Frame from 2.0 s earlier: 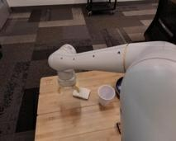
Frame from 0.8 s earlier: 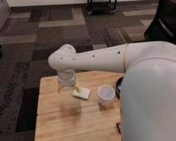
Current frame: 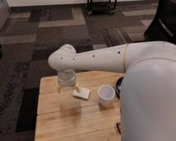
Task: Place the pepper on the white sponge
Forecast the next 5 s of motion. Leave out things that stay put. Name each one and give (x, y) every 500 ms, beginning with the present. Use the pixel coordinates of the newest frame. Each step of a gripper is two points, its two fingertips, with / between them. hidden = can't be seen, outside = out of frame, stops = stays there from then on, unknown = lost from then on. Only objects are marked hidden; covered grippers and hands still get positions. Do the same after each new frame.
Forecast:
robot's right gripper: (62, 92)/(79, 90) (62, 92)/(79, 90) (62, 92)/(79, 90) (62, 92)/(79, 90) (62, 91)/(79, 90) (62, 91)/(79, 90) (62, 91)/(79, 90) (74, 88)/(91, 88) (94, 86)/(113, 89) (94, 86)/(112, 89) (109, 88)/(127, 93)

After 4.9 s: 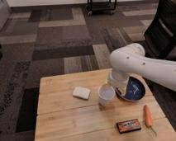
orange pepper: (148, 117) (148, 117) (148, 117) (148, 117) (148, 117) (148, 117) (147, 117) (145, 113) (137, 93) (133, 85) (129, 77)
robot's right gripper: (105, 87)/(123, 92) (127, 93)/(147, 97) (137, 98)/(158, 102) (136, 100)/(156, 104) (137, 106)/(156, 109) (137, 111)/(155, 114) (140, 113)/(152, 115) (145, 112)/(146, 112) (133, 88)/(135, 88) (131, 82)/(132, 82) (127, 74)/(128, 74)

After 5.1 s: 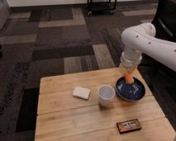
orange pepper: (128, 75) (113, 65) (96, 65) (91, 72) (89, 81) (88, 86) (88, 87) (84, 88) (79, 89) (79, 91) (81, 91)
robot's right gripper: (125, 72)/(126, 72) (108, 62)/(109, 61) (91, 62)/(92, 61) (75, 72)/(76, 71) (77, 83)/(77, 82) (87, 86)/(86, 85) (87, 86)/(86, 85) (80, 85)/(79, 85) (78, 88)/(78, 87) (78, 90)/(77, 89) (80, 91)/(79, 90)

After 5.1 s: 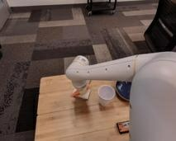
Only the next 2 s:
robot's right gripper: (80, 91)/(79, 90) (81, 91)/(80, 90) (82, 95)/(77, 89) stops

